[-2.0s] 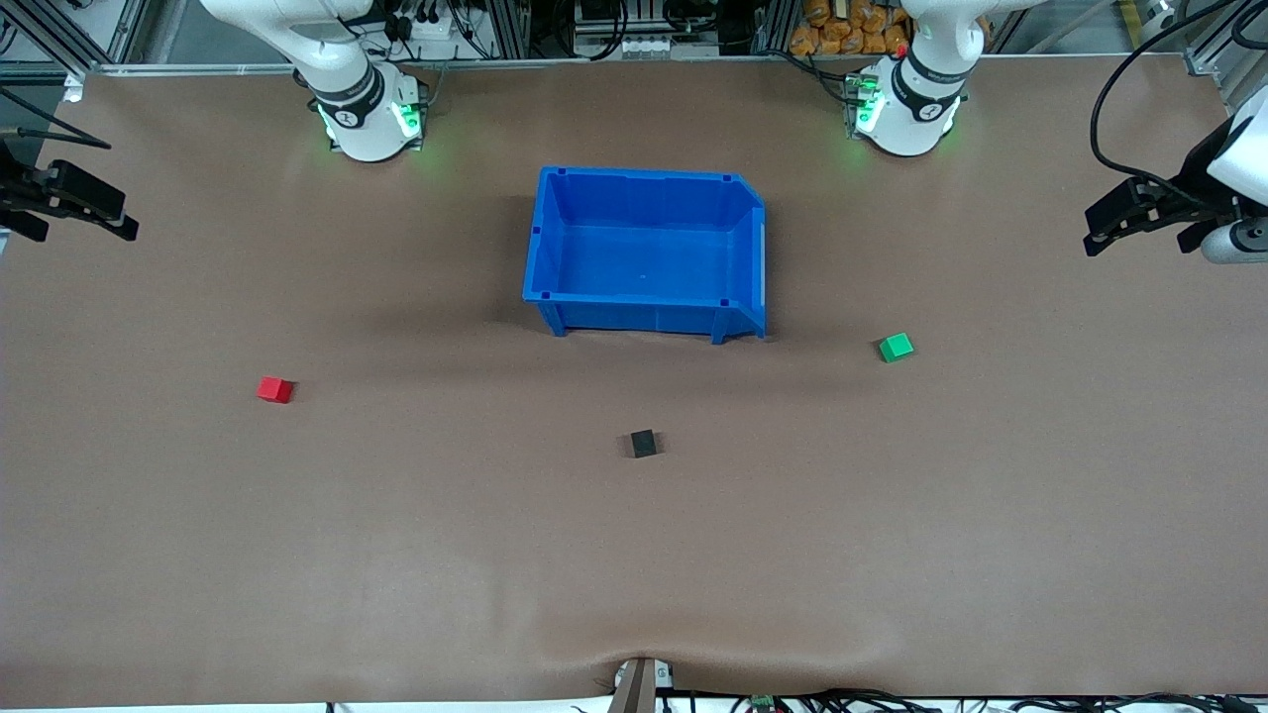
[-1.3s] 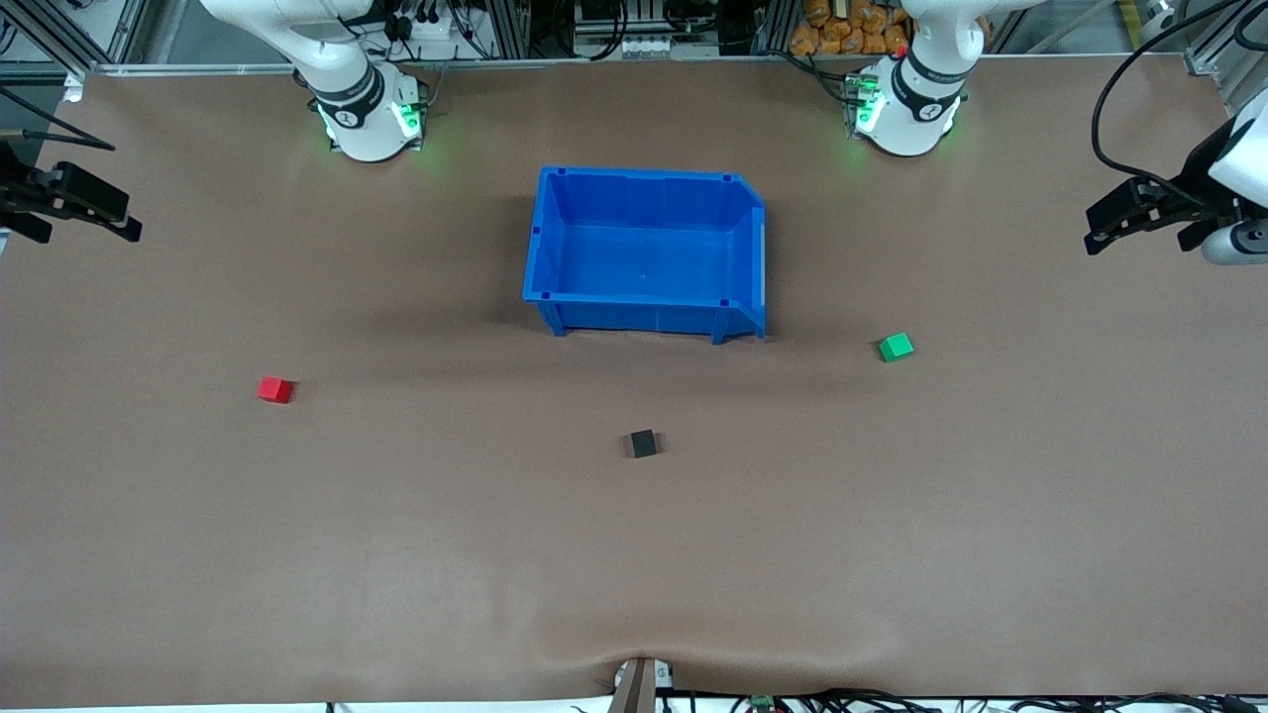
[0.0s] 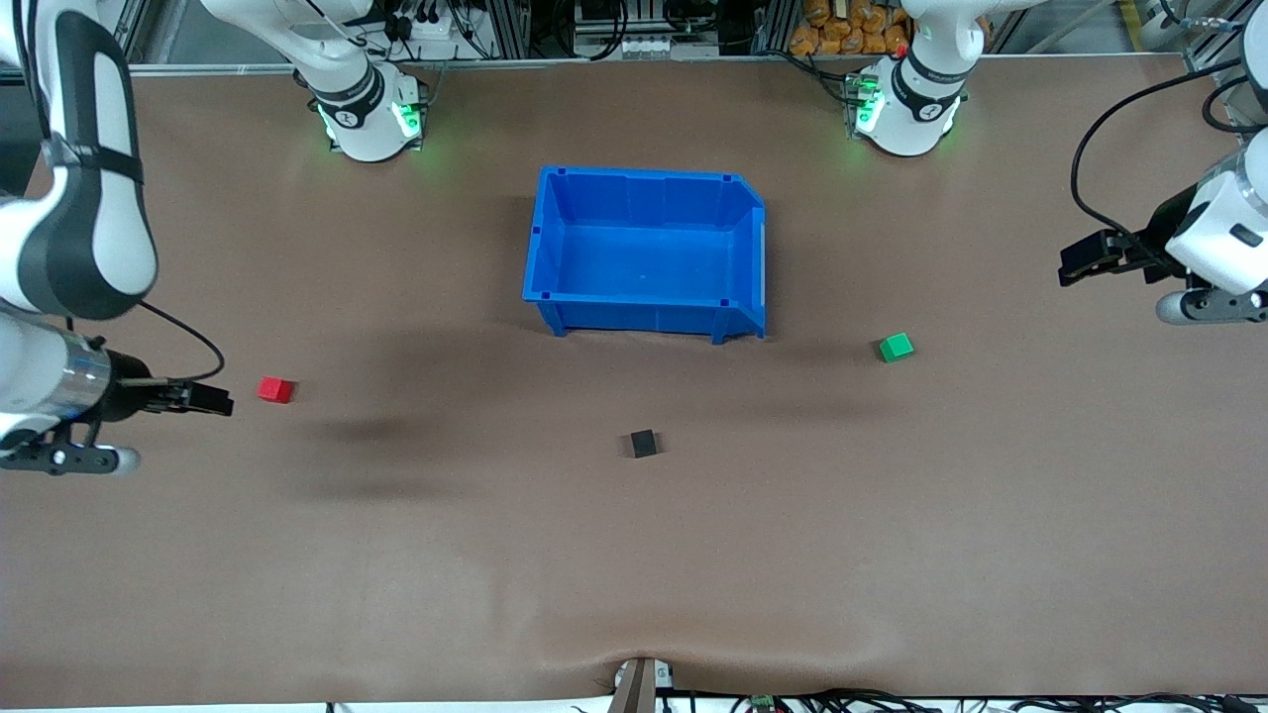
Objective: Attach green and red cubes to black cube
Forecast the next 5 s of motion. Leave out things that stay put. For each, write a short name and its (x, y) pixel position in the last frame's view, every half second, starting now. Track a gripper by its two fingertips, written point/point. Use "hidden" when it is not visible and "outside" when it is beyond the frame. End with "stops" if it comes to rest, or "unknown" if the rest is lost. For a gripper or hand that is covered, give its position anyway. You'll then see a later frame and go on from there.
red cube: (275, 390) (275, 390) (277, 390) (279, 390) (331, 398) (391, 407) (487, 431) (572, 448) (605, 447) (620, 444) (634, 440)
green cube: (896, 347) (896, 347) (896, 347) (896, 347) (896, 347) (896, 347) (895, 347) (893, 347) (882, 353) (852, 373) (821, 393)
robot's left gripper: (1069, 283)/(1148, 277) (1037, 308)/(1109, 301) (990, 331)/(1054, 327) (958, 336)/(1016, 330) (903, 357)/(956, 347) (889, 360)/(939, 350) (883, 360)/(924, 349) (885, 361)/(917, 350) (891, 359)/(909, 353) (881, 375)/(897, 364) (835, 401)/(846, 384)
robot's right gripper: (163, 406)/(228, 408) (228, 398)/(278, 405) (243, 391)/(280, 396) (264, 389)/(288, 394) (277, 386)/(294, 391) (382, 401)/(395, 418) (486, 427)/(493, 449) (578, 439)/(580, 462) (606, 436)/(606, 458) (628, 435)/(627, 456) (634, 425)/(633, 458)

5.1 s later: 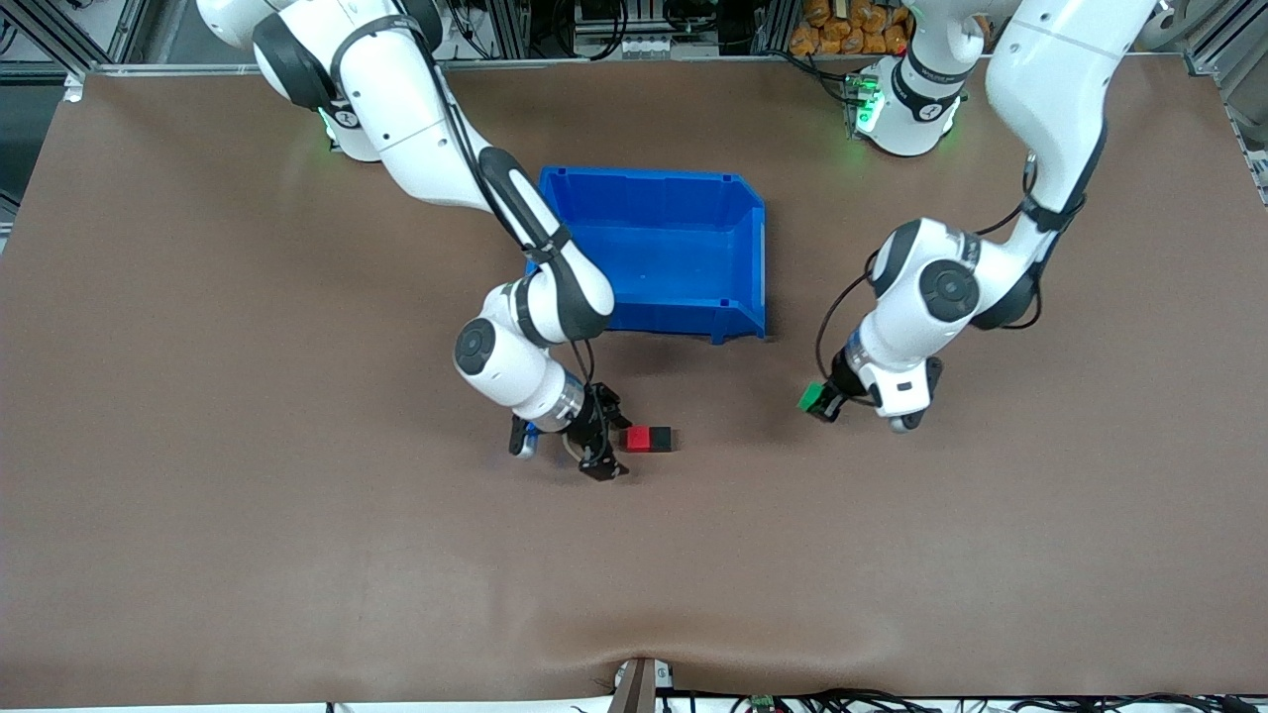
green cube: (814, 398) (753, 430) (722, 440) (705, 439) (691, 435) (686, 431) stops
robot's left gripper: (819, 410)/(828, 392) (761, 442)/(764, 421) (731, 451)/(732, 429) (714, 447)/(713, 426) (699, 443)/(698, 422) (691, 442)/(689, 421) (692, 437)/(690, 416) (693, 441)/(692, 409) (735, 465)/(748, 412) (859, 445)/(895, 394) (998, 386)/(1056, 346)
robot's right gripper: (628, 428)/(626, 470) (533, 413)/(548, 468) (348, 392)/(383, 441) (137, 318)/(190, 343) (43, 242)/(121, 249) (52, 232)/(130, 220) (15, 230)/(101, 218) (40, 230)/(126, 214) (35, 222)/(120, 209) stops

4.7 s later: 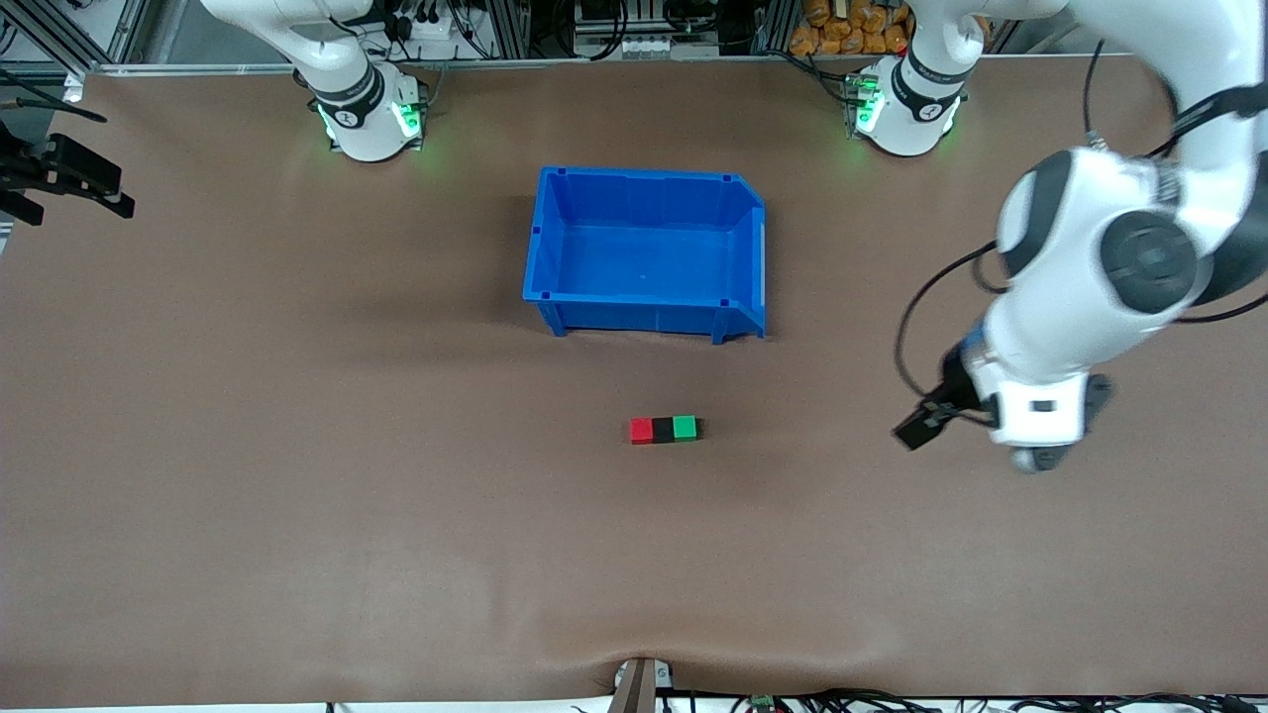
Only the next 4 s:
robot's left gripper: (914, 432)/(957, 383) (1031, 352)/(1098, 319) (1064, 310)/(1142, 288) (1062, 264)/(1145, 249) (1043, 218)/(1126, 207) (1057, 200)/(1143, 194) (1062, 205)/(1148, 200) stops

